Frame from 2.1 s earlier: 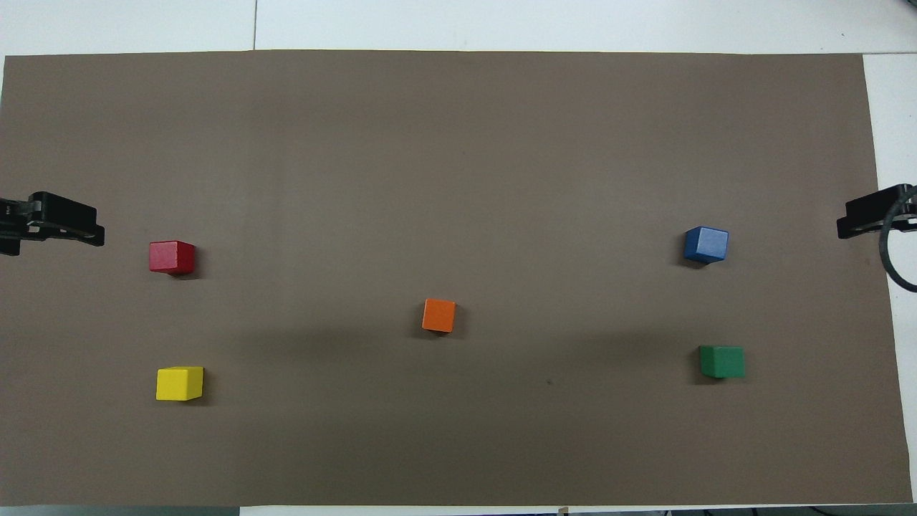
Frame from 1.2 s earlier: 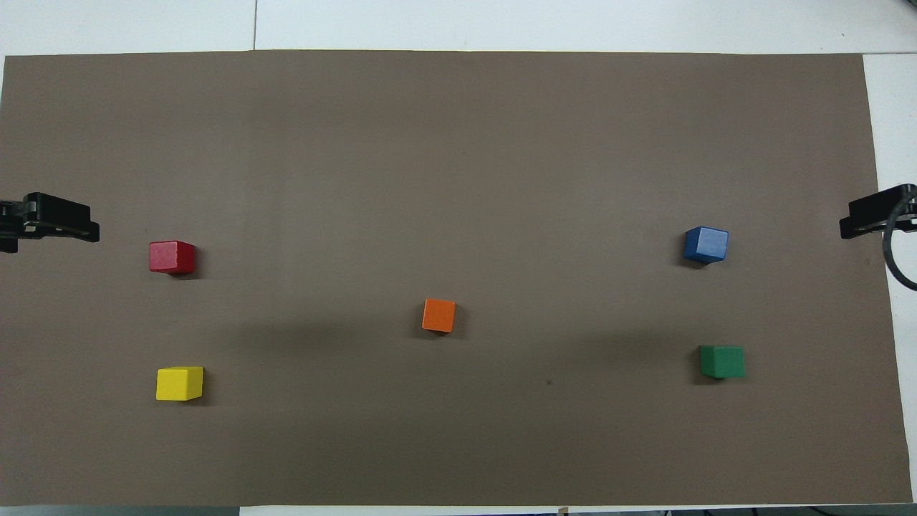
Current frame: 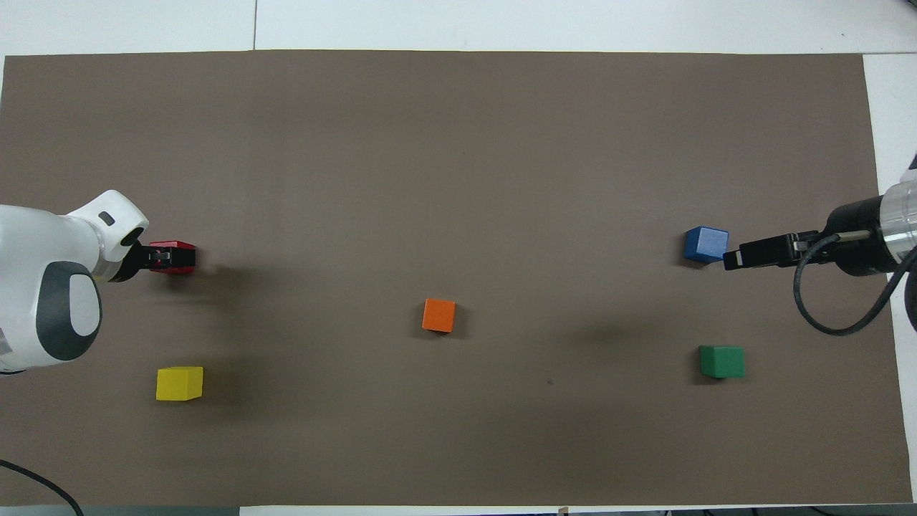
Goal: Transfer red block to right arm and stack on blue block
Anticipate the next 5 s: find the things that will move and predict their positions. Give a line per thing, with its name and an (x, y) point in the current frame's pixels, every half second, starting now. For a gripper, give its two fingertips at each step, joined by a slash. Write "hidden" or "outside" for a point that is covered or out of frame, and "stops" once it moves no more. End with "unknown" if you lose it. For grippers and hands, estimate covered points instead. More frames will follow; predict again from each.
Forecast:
red block: (172, 258) (168, 258) (152, 258) (157, 262) (332, 279) (410, 300) (408, 307) (405, 310) stops
robot's left gripper: (188, 257)/(136, 259) (193, 257)/(157, 259) (171, 248)/(140, 261) (204, 244)/(190, 287) (340, 256)/(342, 301) (418, 278)/(427, 325) (413, 286)/(422, 331) (409, 288)/(418, 334) (409, 289)/(418, 334) (407, 293)/(416, 338) (402, 290)/(413, 334)
robot's right gripper: (777, 258)/(727, 261) (684, 250)/(662, 249) (605, 241)/(601, 237) (528, 261)/(549, 258) (476, 281)/(515, 280) (434, 313)/(479, 306) (419, 320)/(465, 308) (411, 317)/(454, 289) (383, 326)/(428, 296) (374, 323)/(412, 297) (364, 318)/(390, 297)

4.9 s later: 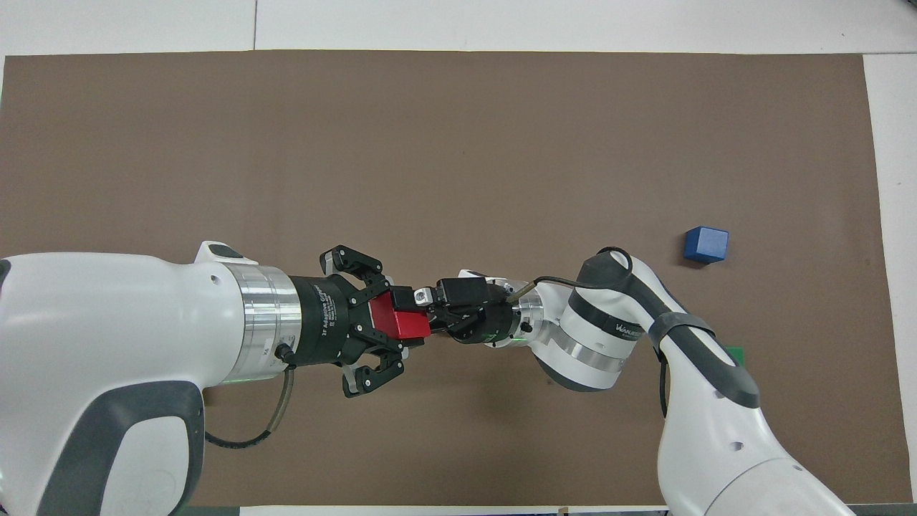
red block: (400, 314) (397, 310) (400, 302) (411, 283) (448, 262) (503, 258) (585, 244) (672, 246) (716, 244) stops
robot's left gripper: (403, 291)/(413, 336) (400, 285)/(414, 345) (342, 268)/(361, 347) (161, 222)/(177, 300) (66, 214)/(81, 295) (66, 242)/(20, 305) (30, 229)/outside (52, 234)/outside (50, 270)/outside (46, 255)/outside (47, 255)/outside
robot's right gripper: (365, 320)/(392, 300) (365, 314)/(390, 291) (372, 304)/(397, 282) (383, 280)/(398, 258) (421, 265)/(417, 245) (484, 264)/(464, 254) (585, 234)/(554, 231) (685, 236)/(649, 238) (738, 234)/(702, 230) (735, 231)/(700, 226) (732, 230)/(698, 225)

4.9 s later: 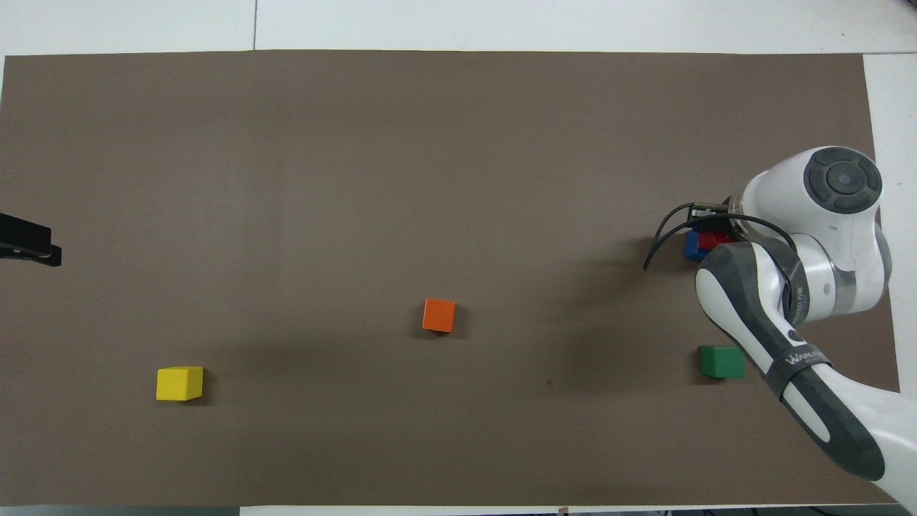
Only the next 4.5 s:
robot's left gripper: (47, 255)/outside (49, 256)/outside (67, 257)/outside stops
robot's right gripper: (732, 230)/(698, 225) (732, 231)/(699, 224) (734, 232)/(700, 223) (746, 234)/(693, 219) (777, 204)/(714, 197) (871, 189)/(793, 195) outside/(838, 243) outside/(847, 234) outside/(850, 231) outside/(857, 229)

